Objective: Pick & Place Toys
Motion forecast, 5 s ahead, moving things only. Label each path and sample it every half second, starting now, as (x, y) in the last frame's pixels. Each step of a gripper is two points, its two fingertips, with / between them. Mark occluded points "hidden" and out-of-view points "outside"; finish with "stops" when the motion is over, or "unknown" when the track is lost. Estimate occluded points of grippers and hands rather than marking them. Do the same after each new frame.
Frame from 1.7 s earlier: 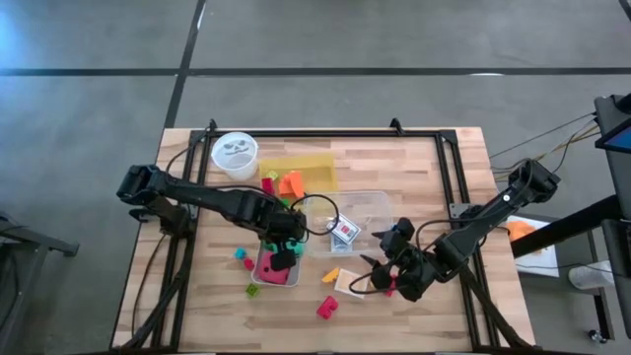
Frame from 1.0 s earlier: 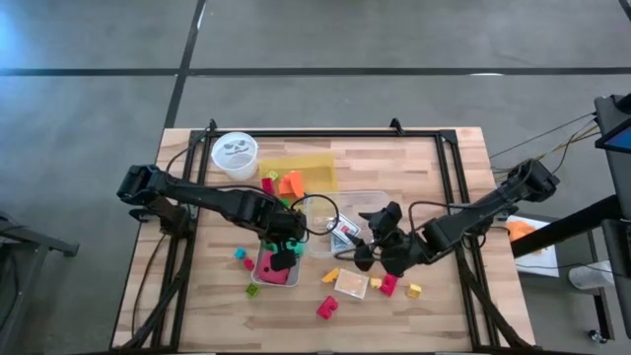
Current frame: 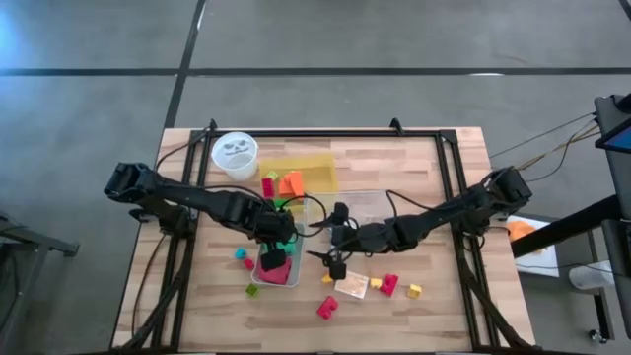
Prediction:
robot's left gripper: (279, 228)/(284, 254) (278, 229)/(283, 255) (279, 229)/(284, 255) (282, 230)/(287, 256) (283, 232)/(287, 257) (280, 237)/(284, 262) (281, 238)/(285, 263) (283, 237)/(288, 262) (283, 236)/(288, 261) (283, 229)/(287, 255) (265, 229)/(270, 254)
robot's right gripper: (306, 253)/(309, 228) (305, 250)/(309, 226) (299, 245)/(301, 231) (295, 238)/(295, 238) (286, 248)/(286, 248) (285, 247)/(285, 247) (284, 248)/(284, 248) stops

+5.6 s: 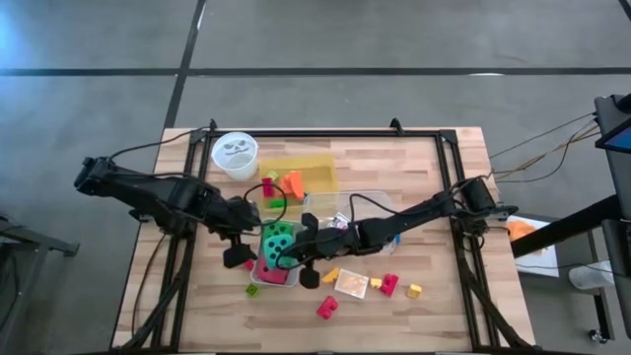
teal foam die: (280, 249) (283, 249) (285, 249) (286, 249) (287, 249) (287, 249) (289, 249) stops
robot's left gripper: (253, 230)/(255, 256) (247, 233)/(251, 258) (227, 239)/(234, 262) (225, 240)/(232, 263) (225, 240)/(232, 263) (225, 241)/(232, 263) (224, 241)/(232, 264) (224, 241)/(232, 264) (224, 241)/(232, 264) (224, 238)/(235, 259) (227, 238)/(244, 254)
robot's right gripper: (281, 254)/(281, 254) (280, 256)/(280, 256) (278, 255)/(280, 240) (296, 245)/(300, 227) (325, 259)/(327, 241) (335, 251)/(337, 236) (335, 243)/(335, 243) (340, 239)/(340, 239) (338, 245)/(341, 231) (346, 244)/(351, 227) (351, 245)/(357, 227)

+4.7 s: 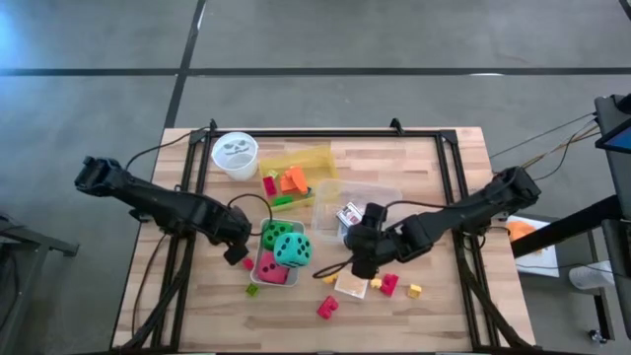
robot's left gripper: (222, 233)/(237, 252) (227, 238)/(244, 253) (221, 239)/(241, 252) (224, 243)/(243, 254) (229, 246)/(243, 255) (231, 252)/(243, 258) (230, 253)/(240, 258) (233, 255)/(239, 258) (226, 246)/(231, 250) (226, 226)/(231, 231) (252, 190)/(258, 195)
robot's right gripper: (348, 246)/(352, 228) (353, 243)/(358, 226) (357, 243)/(362, 226) (358, 243)/(363, 226) (360, 242)/(365, 225) (360, 242)/(366, 225) (360, 242)/(366, 225) (357, 243)/(363, 226) (353, 245)/(358, 228) stops

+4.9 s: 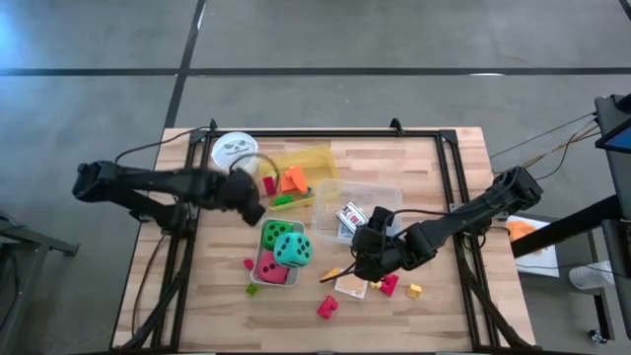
robot's left gripper: (244, 194)/(249, 199) (262, 179)/(267, 184) (269, 183)/(274, 188) (275, 187)/(279, 192) (274, 190)/(279, 195) (274, 190)/(280, 196) (271, 187)/(283, 200) (264, 185)/(277, 199) (255, 189)/(268, 203) (253, 214)/(264, 232) (249, 218)/(260, 235)
robot's right gripper: (351, 245)/(357, 228) (352, 241)/(359, 224) (360, 232)/(369, 216) (361, 232)/(371, 216) (362, 232)/(371, 217) (363, 232)/(372, 217) (364, 232)/(373, 217) (364, 232)/(373, 217) (373, 232)/(385, 218) (404, 283)/(410, 265) (413, 297)/(422, 282)

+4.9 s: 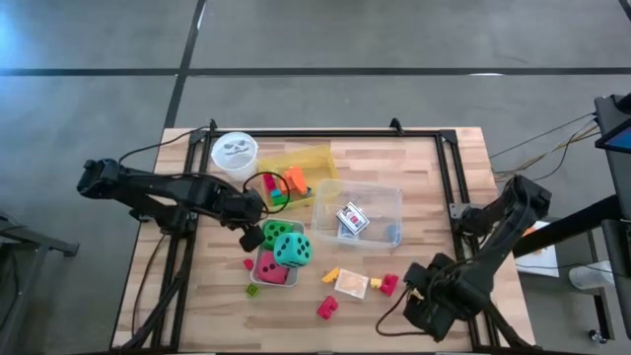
yellow block: (414, 291) hidden hidden hidden hidden hidden hidden (366, 255) (349, 237) (322, 227) (312, 224)
robot's left gripper: (249, 218)/(260, 235) (249, 220)/(259, 238) (248, 222)/(259, 239) (249, 222)/(259, 239) (249, 222)/(259, 239) (248, 222)/(259, 240) (248, 222)/(258, 240) (269, 209)/(272, 233) (270, 181)/(279, 206) (300, 196)/(305, 222) (308, 202)/(313, 229)
robot's right gripper: (412, 295)/(421, 279) (417, 304)/(423, 287) (415, 300)/(420, 284) (410, 298)/(413, 284) (411, 294)/(413, 289) (408, 292)/(409, 287) (395, 290)/(396, 284) (367, 265)/(369, 258) (351, 232)/(355, 226) (317, 228)/(319, 221) (308, 226)/(310, 219)

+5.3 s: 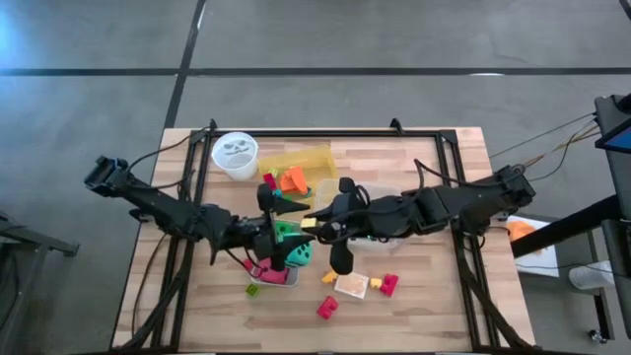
yellow block: (309, 224) (307, 226) (306, 228) (305, 231) hidden hidden hidden (296, 223) (291, 202) hidden hidden
robot's left gripper: (310, 208)/(314, 236) (312, 217)/(314, 236) (311, 221)/(313, 237) (312, 225)/(313, 239) (312, 222)/(314, 246) (311, 225)/(314, 241) (311, 227)/(313, 236) (312, 219)/(313, 229) (296, 184)/(299, 194) (288, 159)/(292, 166) (285, 173)/(289, 179)
robot's right gripper: (303, 227)/(305, 220) (301, 230)/(302, 223) (298, 230)/(299, 223) (297, 229)/(298, 222) (294, 225)/(296, 219) (295, 227)/(296, 220) (290, 232)/(291, 225) (290, 232)/(294, 215) (314, 208)/(321, 193) (354, 234)/(361, 219) (374, 255)/(381, 242)

